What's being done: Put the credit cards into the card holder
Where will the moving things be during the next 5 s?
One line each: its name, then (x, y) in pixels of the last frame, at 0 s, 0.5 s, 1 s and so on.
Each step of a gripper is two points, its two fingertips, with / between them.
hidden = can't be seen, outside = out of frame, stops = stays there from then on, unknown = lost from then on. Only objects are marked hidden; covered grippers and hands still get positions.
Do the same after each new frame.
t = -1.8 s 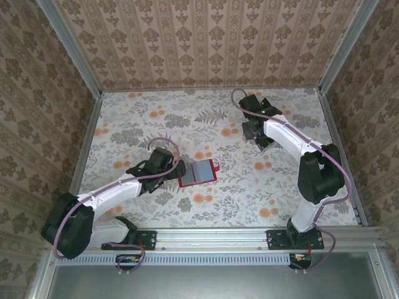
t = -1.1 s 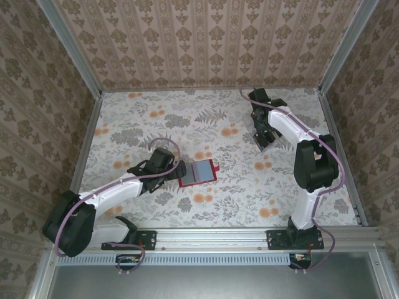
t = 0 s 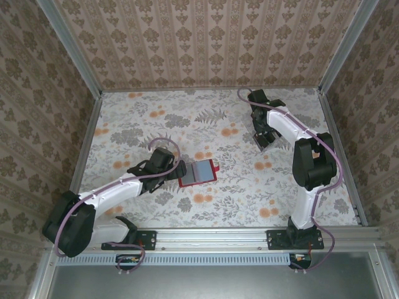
black credit card: (256, 118) (255, 119) (253, 118) (227, 135) (206, 154) (204, 158) (202, 161) (201, 164) (200, 168) (200, 171) (199, 173)
robot's left gripper: (160, 171)/(181, 167) (161, 171)/(181, 167) (161, 171)/(181, 167) (160, 171)/(181, 167) (160, 174)/(181, 171) (162, 176)/(184, 175) (159, 178)/(180, 176) stops
robot's right gripper: (269, 129)/(270, 129) (268, 125)/(268, 125) (263, 114)/(263, 114) (231, 135)/(231, 135) (211, 154)/(211, 154) (209, 157)/(209, 157) (208, 161)/(208, 161) (207, 164)/(207, 164) (206, 168)/(206, 168) (205, 170)/(205, 170) (205, 173)/(205, 173)

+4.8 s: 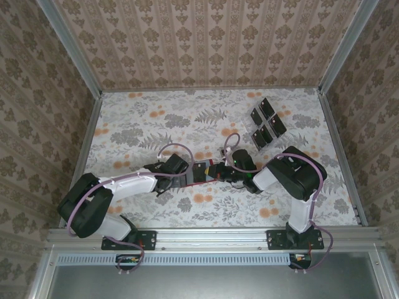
black credit card: (199, 173) (197, 173) (194, 173) (192, 174) (191, 174) stops
robot's left gripper: (158, 179)/(179, 178) (158, 179)/(179, 178) (158, 179)/(180, 178) (159, 179)/(180, 177) (153, 175)/(174, 171) (153, 177)/(174, 174) (154, 178)/(175, 175) (154, 178)/(176, 175) (154, 175)/(175, 171) (155, 171)/(176, 167) (159, 171)/(180, 168)
robot's right gripper: (206, 172)/(206, 172) (203, 172)/(203, 172) (200, 173)/(200, 173) (195, 172)/(200, 174) (200, 166)/(202, 166) (199, 172)/(200, 172) (195, 173)/(196, 173) (191, 173)/(191, 173) (192, 159)/(201, 158) (198, 165)/(207, 165) (200, 169)/(208, 168)

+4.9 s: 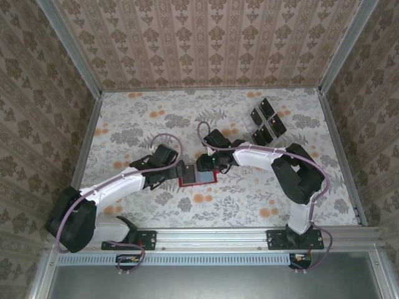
robot's left gripper: (158, 171)/(179, 168) (165, 172)/(186, 170) (169, 179)/(190, 178) (177, 175)/(198, 174) (175, 176)/(196, 176) (174, 176)/(195, 176) (174, 176)/(195, 176) (173, 175)/(194, 175) (162, 171)/(183, 169) (150, 174)/(172, 169) (153, 177)/(174, 173)
robot's right gripper: (199, 168)/(208, 167) (196, 169)/(204, 169) (194, 168)/(202, 169) (193, 167)/(201, 169) (194, 167)/(202, 169) (198, 166)/(207, 168) (198, 168)/(207, 170) (196, 167)/(204, 170) (188, 167)/(196, 169) (177, 168)/(185, 170) (182, 152)/(190, 153)

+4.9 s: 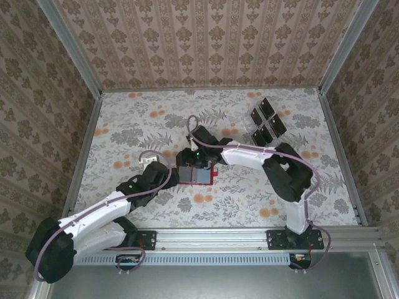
black credit card: (259, 140) (259, 140) (259, 140) (259, 140) (259, 140) (259, 140) (258, 139) (255, 138) (252, 136) (249, 132) (243, 130)
robot's left gripper: (152, 177)/(173, 172) (159, 169)/(181, 166) (164, 166)/(185, 163) stops
robot's right gripper: (178, 163)/(187, 164) (233, 127)/(243, 130) (255, 137)/(263, 136) (257, 139)/(265, 138) (257, 140)/(263, 139) (255, 140)/(263, 138) (256, 137)/(264, 135) (256, 139)/(262, 138) (256, 139)/(259, 139) (256, 138)/(256, 138) (249, 127)/(249, 127)

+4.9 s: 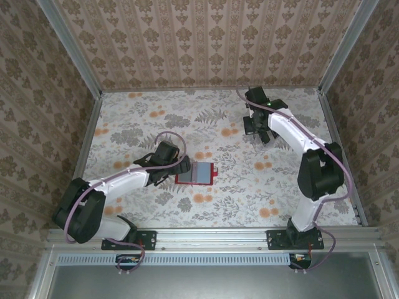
black credit card: (249, 125) (219, 147) (197, 165) (199, 170) (204, 170) (205, 167) (207, 167) (205, 165) (203, 165) (202, 166) (201, 168)
robot's left gripper: (164, 166)/(185, 163) (156, 169)/(178, 165) (151, 173)/(173, 169) (151, 173)/(173, 169) (153, 173)/(175, 170) (164, 171)/(186, 171) (167, 174)/(189, 175) (164, 175)/(185, 176) stops
robot's right gripper: (253, 129)/(253, 129) (211, 154)/(211, 154) (199, 164)/(199, 164) (202, 170)/(202, 170) (209, 169)/(209, 169) (206, 167)/(206, 167) (212, 169)/(212, 169) (207, 165)/(207, 165) (206, 166)/(206, 166) (205, 166)/(205, 166) (204, 169)/(204, 169)

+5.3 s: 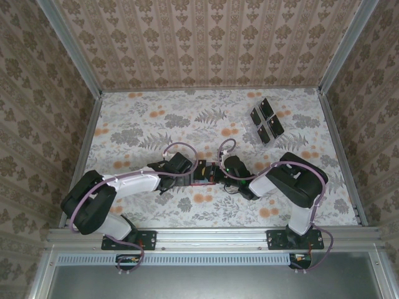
black credit card: (200, 170) (199, 173) (198, 173) (198, 174) (198, 174) (196, 174) (194, 174) (192, 174) (192, 174) (191, 174) (188, 174)
robot's left gripper: (162, 176)/(184, 176) (162, 176)/(183, 176) (162, 177)/(183, 177) (162, 177)/(183, 177) (161, 177)/(183, 177) (161, 177)/(183, 177) (158, 177)/(180, 177) (151, 175)/(172, 172) (151, 178)/(172, 176) stops
robot's right gripper: (203, 171)/(203, 171) (203, 174)/(203, 174) (202, 174)/(202, 174) (202, 175)/(202, 175) (202, 176)/(202, 176) (200, 175)/(200, 175) (196, 175)/(196, 175) (193, 174)/(200, 175) (196, 175)/(201, 176) (195, 175)/(196, 175) (189, 174)/(196, 174)

